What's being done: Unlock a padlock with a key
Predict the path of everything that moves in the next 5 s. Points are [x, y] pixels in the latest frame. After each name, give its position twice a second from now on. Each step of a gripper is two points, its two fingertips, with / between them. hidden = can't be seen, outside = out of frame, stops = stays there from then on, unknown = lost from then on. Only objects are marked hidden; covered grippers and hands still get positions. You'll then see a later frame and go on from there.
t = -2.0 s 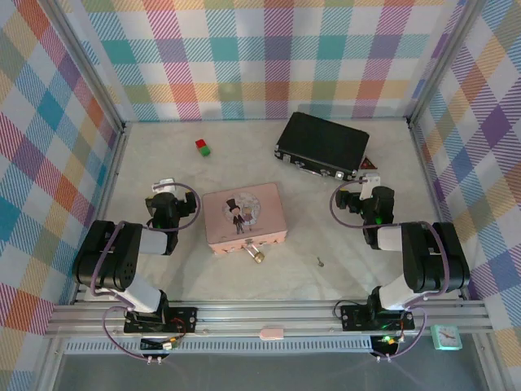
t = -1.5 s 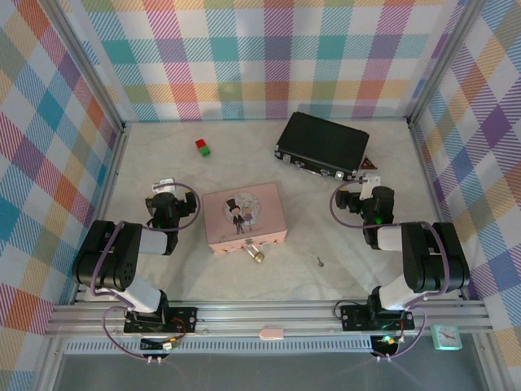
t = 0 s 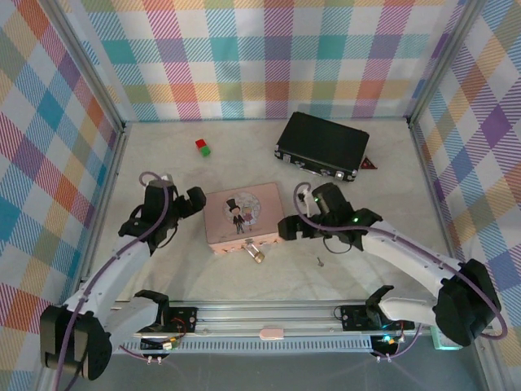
pink illustrated case: [244, 218] [242, 212] [235, 197] [233, 191] stops
brass padlock: [255, 253] [252, 247] [245, 232] [245, 226] stops
small metal key: [320, 262] [320, 262] [320, 262] [320, 262] hidden hidden hidden [299, 224] hidden hidden hidden
robot's left gripper: [168, 200]/[196, 190] [198, 220]/[221, 213] [198, 203]/[219, 194] [186, 185]/[215, 177] [222, 186]/[249, 181] [228, 187]/[254, 183] [225, 186]/[252, 180] [250, 185]/[267, 179] [273, 189]/[284, 186] [280, 186]/[280, 186] [270, 175]/[270, 175]
robot's right gripper: [280, 227]/[303, 222] [267, 229]/[287, 225] [256, 195]/[272, 193] [272, 193]/[293, 188] [314, 262]/[331, 261] [315, 262]/[324, 263] [319, 260]/[320, 260] [300, 218]/[300, 218] [287, 201]/[287, 201] [284, 194]/[293, 193] [283, 177]/[290, 174]

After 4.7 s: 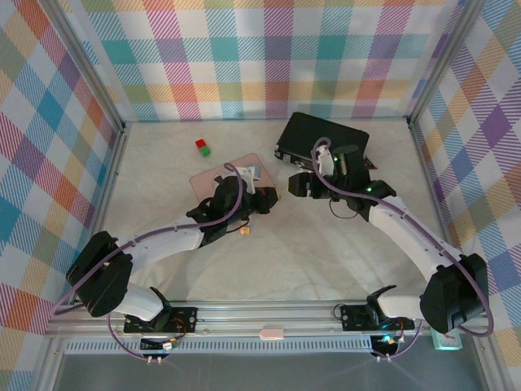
small metal key: hidden [273, 181] [273, 179] [273, 177] [271, 178] [271, 179] [276, 185] [282, 190] [287, 194] [292, 197] [295, 199]
robot's left gripper: [276, 185]/[276, 185] [265, 170]/[265, 171] [269, 166]/[270, 166] [270, 166]/[270, 166] [268, 167]/[268, 167] [266, 165]/[267, 165] [267, 164]/[268, 165] [229, 163]/[250, 164] [229, 211]/[249, 208] [229, 211]/[249, 209] [237, 217]/[251, 216]
robot's right gripper: [287, 183]/[302, 182] [280, 180]/[283, 178] [276, 177]/[277, 174] [274, 176]/[275, 174] [272, 178]/[272, 176] [270, 178]/[271, 177] [271, 176]/[271, 176] [273, 188]/[273, 187] [292, 195]/[292, 195] [297, 197]/[297, 197] [295, 198]/[295, 198]

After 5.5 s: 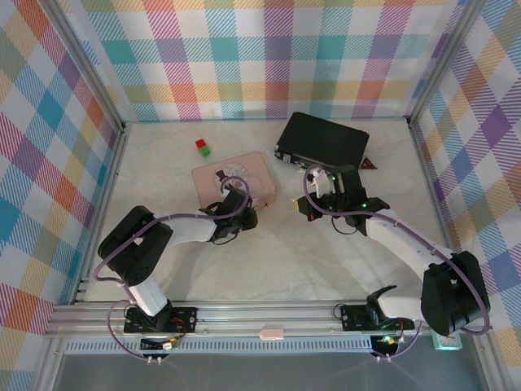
small metal key: [295, 202] [292, 204] [281, 215] [273, 221] [273, 221] [273, 220] [272, 219] [270, 217] [270, 216] [271, 217] [272, 219]
robot's left gripper: [246, 213]/[253, 212] [253, 215]/[255, 214] [260, 199]/[262, 198] [262, 195]/[264, 194] stops
robot's right gripper: [296, 201]/[296, 201] [295, 205]/[295, 205] [283, 223]/[283, 223] [273, 221]/[273, 221] [273, 219]/[273, 219] [273, 219]/[273, 219] [274, 221]/[274, 221] [272, 217]/[272, 217] [271, 216]/[271, 216] [273, 218]/[273, 218] [274, 221]/[274, 221]

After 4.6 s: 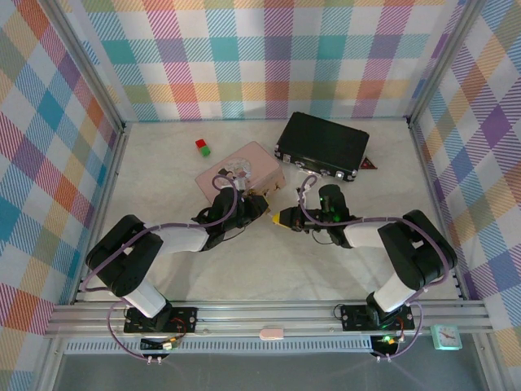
brass padlock: [261, 202] [261, 202] [260, 201] [259, 201] [258, 199] [256, 197] [256, 194] [255, 191] stops
small metal key: [271, 217] [273, 220] [271, 218] [269, 216] [268, 213] [267, 210] [266, 207] [265, 204] [265, 204] [265, 203] [264, 199]
robot's left gripper: [265, 197]/[267, 196] [265, 197]/[267, 196] [265, 197]/[267, 196] [264, 197]/[265, 196] [261, 194]/[263, 193] [260, 192]/[262, 191] [259, 188]/[260, 186] [257, 187]/[259, 186] stops
robot's right gripper: [273, 218]/[273, 218] [274, 221]/[274, 221] [272, 219]/[272, 219] [271, 217]/[271, 217] [270, 212]/[270, 212] [269, 211]/[269, 211] [267, 206]/[267, 206] [267, 205]/[267, 205] [267, 204]/[267, 204] [268, 202]/[268, 202] [264, 197]/[264, 197]

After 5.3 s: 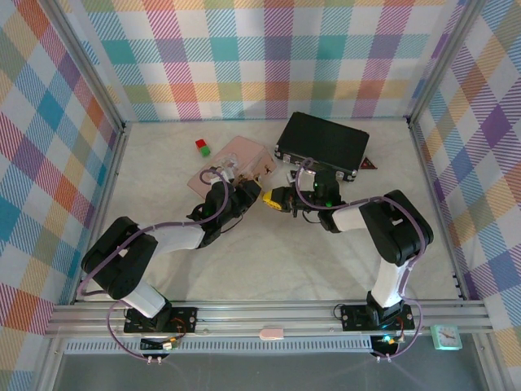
pink illustrated case: [233, 173] [237, 169] [236, 162] [228, 171] [230, 179] [232, 180] [231, 179] [230, 178] [229, 178] [226, 178] [227, 170]
brass padlock: [255, 187] [256, 182] [255, 178] [252, 182] [255, 194] [257, 198] [256, 197] [256, 196] [255, 195] [255, 195] [257, 192]
small metal key: [263, 197] [263, 193] [263, 189] [260, 193] [264, 205] [266, 210] [265, 209] [265, 207] [264, 205] [266, 203] [268, 200]
robot's left gripper: [258, 182]/[259, 180] [257, 178]/[258, 177] [256, 173]/[258, 172] [251, 178]/[253, 176] [258, 191]/[260, 190] [259, 193]/[261, 192] [259, 193]/[261, 191] [258, 192]/[260, 191] [258, 191]/[259, 190] [261, 193]/[266, 189] [264, 190]/[265, 189]
robot's right gripper: [263, 196]/[263, 196] [264, 192]/[264, 192] [265, 186]/[265, 186] [260, 189]/[260, 189] [269, 194]/[269, 204] [268, 206]/[269, 214] [265, 206]/[265, 210] [266, 203]/[266, 207] [267, 204]/[267, 204] [266, 200]/[266, 200] [268, 197]/[268, 197]

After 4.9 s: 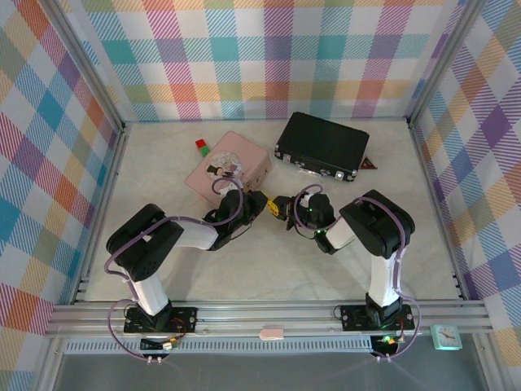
pink illustrated case: [229, 172] [222, 164] [223, 165] [227, 177] [233, 185] [232, 185] [230, 183] stops
brass padlock: [257, 195] [254, 180] [253, 181] [250, 196] hidden [252, 221] hidden hidden hidden hidden [251, 208]
small metal key: [269, 203] [266, 189] [265, 190] hidden hidden [256, 231] hidden hidden hidden hidden hidden
robot's left gripper: [264, 192]/[265, 191] [259, 181]/[260, 180] [258, 182]/[259, 181] [258, 203]/[259, 202] [251, 217]/[263, 215] [226, 207]/[248, 201] [217, 205]/[239, 200] [238, 213]/[256, 208] [242, 213]/[251, 210] [247, 211]/[250, 209] [247, 203]/[250, 201]
robot's right gripper: [268, 199]/[268, 199] [265, 186]/[265, 186] [264, 186]/[264, 187] [272, 184]/[271, 196] [285, 182]/[295, 188] [271, 203]/[283, 202] [265, 210]/[277, 209] [269, 210]/[280, 209] [272, 210]/[282, 209] [273, 211]/[282, 211] [268, 219]/[275, 221]

